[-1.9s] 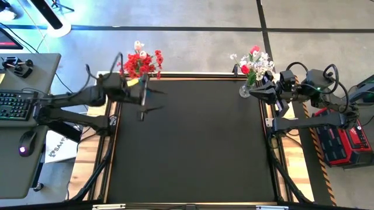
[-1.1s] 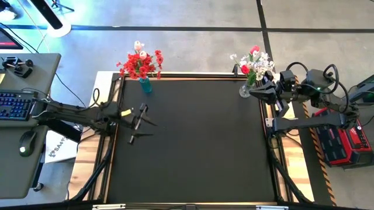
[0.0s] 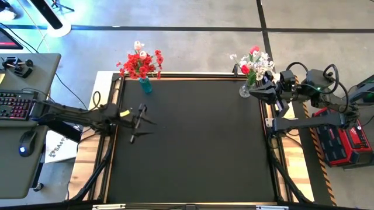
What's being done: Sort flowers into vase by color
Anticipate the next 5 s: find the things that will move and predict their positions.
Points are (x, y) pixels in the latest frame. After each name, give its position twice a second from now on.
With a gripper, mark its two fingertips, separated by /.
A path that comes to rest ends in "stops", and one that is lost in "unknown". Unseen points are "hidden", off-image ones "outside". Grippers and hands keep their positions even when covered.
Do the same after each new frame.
left gripper: (157, 124)/(154, 133) (153, 122)/(150, 130) (149, 121)/(147, 128) (148, 121)/(146, 127) (147, 123)/(145, 127) (148, 124)/(147, 127) (147, 125)/(146, 127) stops

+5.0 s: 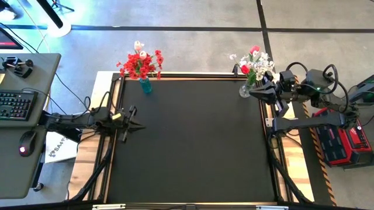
right gripper: (249, 92)/(249, 91) (249, 92)/(249, 91) (248, 91)/(248, 90) (256, 91)/(256, 90) (260, 94)/(260, 93) (258, 100)/(258, 99) (255, 105)/(255, 104) (249, 110)/(249, 109) (242, 114)/(242, 113) (237, 116)/(237, 115) (236, 116)/(236, 115)

